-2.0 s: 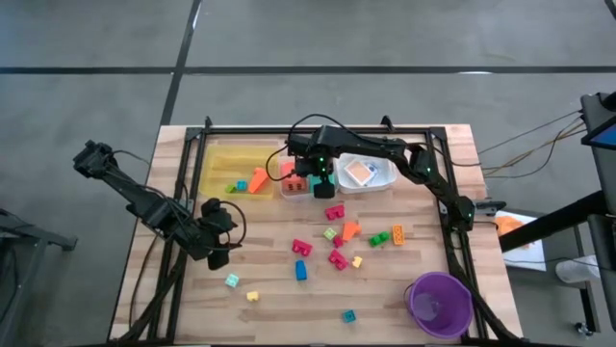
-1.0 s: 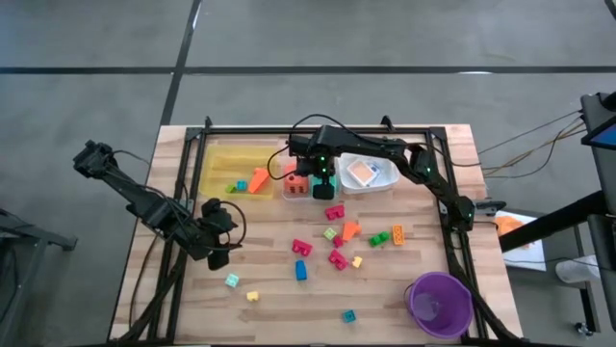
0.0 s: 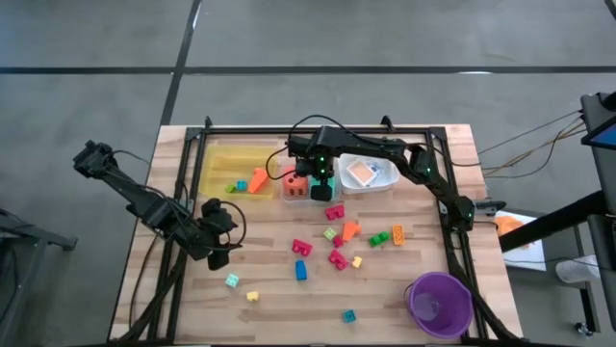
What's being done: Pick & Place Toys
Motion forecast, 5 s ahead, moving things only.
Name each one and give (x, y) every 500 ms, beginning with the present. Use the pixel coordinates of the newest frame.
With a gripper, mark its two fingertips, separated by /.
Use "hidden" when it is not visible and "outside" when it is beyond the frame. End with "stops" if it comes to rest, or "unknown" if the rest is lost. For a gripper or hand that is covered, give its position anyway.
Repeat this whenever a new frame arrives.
robot's right gripper: (320, 198)/(322, 180) (319, 197)/(321, 180) (317, 192)/(321, 172) (320, 188)/(326, 168) (322, 198)/(327, 174) (328, 222)/(333, 196) (329, 245)/(338, 218) (339, 265)/(347, 239) (335, 267)/(343, 252) (340, 263)/(345, 251) (336, 269)/(342, 256)

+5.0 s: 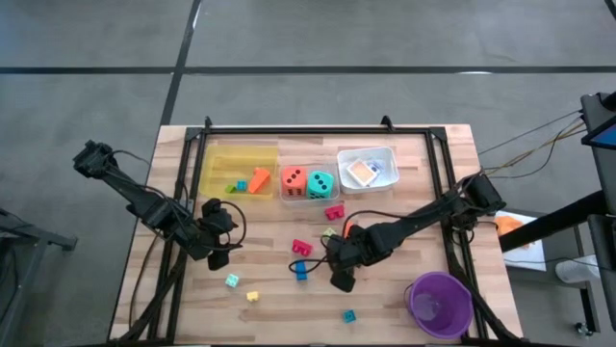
magenta toy block: hidden hidden hidden hidden hidden (316, 259) (308, 244) (299, 229) (299, 229) (298, 229) hidden
robot's left gripper: (239, 227)/(242, 245) (239, 227)/(242, 245) (239, 227)/(242, 245) (239, 226)/(241, 245) (239, 226)/(241, 245) (259, 218)/(265, 233) (285, 223)/(291, 230) (294, 227)/(301, 234) (298, 231)/(303, 237) (299, 233)/(301, 236) (297, 230)/(299, 233)
robot's right gripper: (336, 269)/(342, 256) (338, 268)/(348, 250) (340, 268)/(346, 254) (338, 265)/(342, 256) (339, 270)/(342, 261) (318, 268)/(320, 259) (301, 242)/(305, 233) (299, 237)/(303, 227) (297, 237)/(301, 227) (297, 237)/(301, 227) (294, 248)/(301, 226)

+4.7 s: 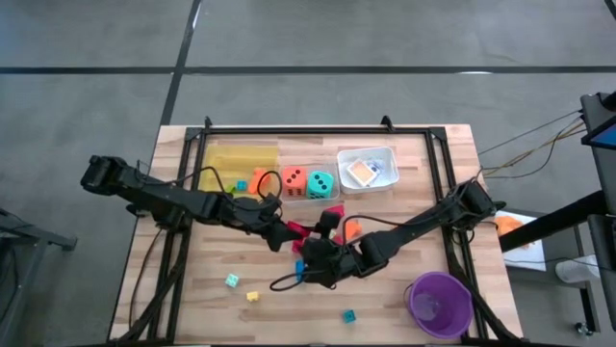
magenta toy block: (298, 229) hidden hidden hidden hidden hidden hidden hidden (218, 189) stops
robot's left gripper: (299, 233)/(301, 236) (288, 221)/(291, 225) (247, 184)/(253, 186) (230, 174)/(236, 177) (226, 175)/(233, 177) (226, 177)/(233, 179) (222, 177)/(228, 179) (218, 183)/(224, 185) (212, 186)/(226, 190) (212, 181)/(229, 187) (206, 171)/(223, 181)

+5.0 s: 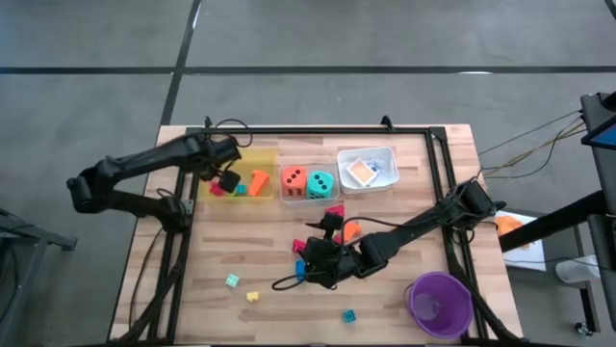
mint toy block: (232, 280) (232, 280) (232, 280) hidden hidden hidden hidden hidden (236, 291) (249, 257) hidden
robot's left gripper: (206, 171)/(223, 181) (214, 202)/(228, 215) (222, 237)/(229, 256) (233, 266)/(230, 288) (234, 271)/(229, 293) (238, 269)/(233, 291) (232, 264)/(226, 285) (233, 271)/(226, 288) (233, 278)/(229, 286) (249, 257)/(250, 265) (246, 192)/(252, 196)
robot's right gripper: (298, 248)/(306, 225) (299, 251)/(307, 227) (327, 252)/(333, 228) (348, 259)/(348, 235) (347, 258)/(347, 234) stops

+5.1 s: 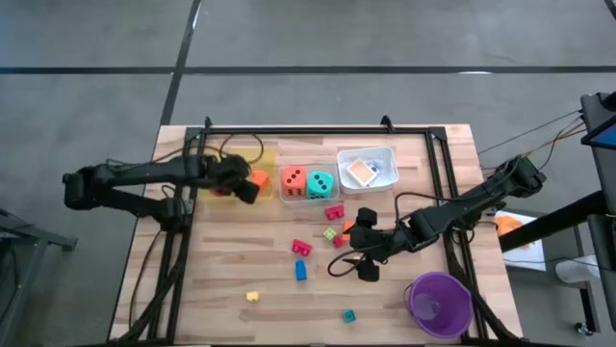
robot's left gripper: (241, 187)/(248, 189) (233, 178)/(239, 180) (226, 183)/(233, 186) (224, 183)/(231, 186) (226, 187)/(233, 190) (226, 187)/(234, 191) (222, 182)/(237, 192) (223, 174)/(238, 188) (233, 226)/(240, 247) (236, 242)/(243, 265) (243, 250)/(244, 274)
robot's right gripper: (342, 260)/(343, 235) (343, 260)/(343, 235) (342, 260)/(343, 235) (343, 260)/(343, 235) (343, 260)/(343, 235) (342, 260)/(343, 235) (342, 260)/(343, 235) (342, 260)/(343, 235) (336, 255)/(338, 230) (349, 258)/(350, 236) (359, 255)/(358, 232)

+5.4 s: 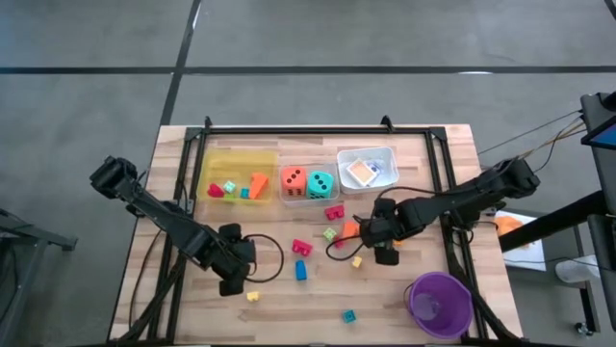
green toy block: hidden hidden hidden hidden (356, 233) (336, 233) (319, 231) (314, 226) (311, 222) stops
robot's left gripper: (244, 251)/(245, 275) (249, 245)/(251, 270) (259, 239)/(263, 263) (265, 232)/(276, 252) (290, 236)/(296, 258) (300, 218)/(310, 232) (304, 221)/(314, 236) (305, 220)/(314, 234) (306, 216)/(316, 230) (311, 217)/(318, 226) (311, 218)/(316, 224)
robot's right gripper: (375, 247)/(375, 224) (381, 247)/(379, 225) (381, 245)/(380, 233) (377, 245)/(376, 239) (357, 238)/(358, 230) (333, 235)/(335, 227) (316, 231)/(318, 223) (313, 223)/(315, 215) stops

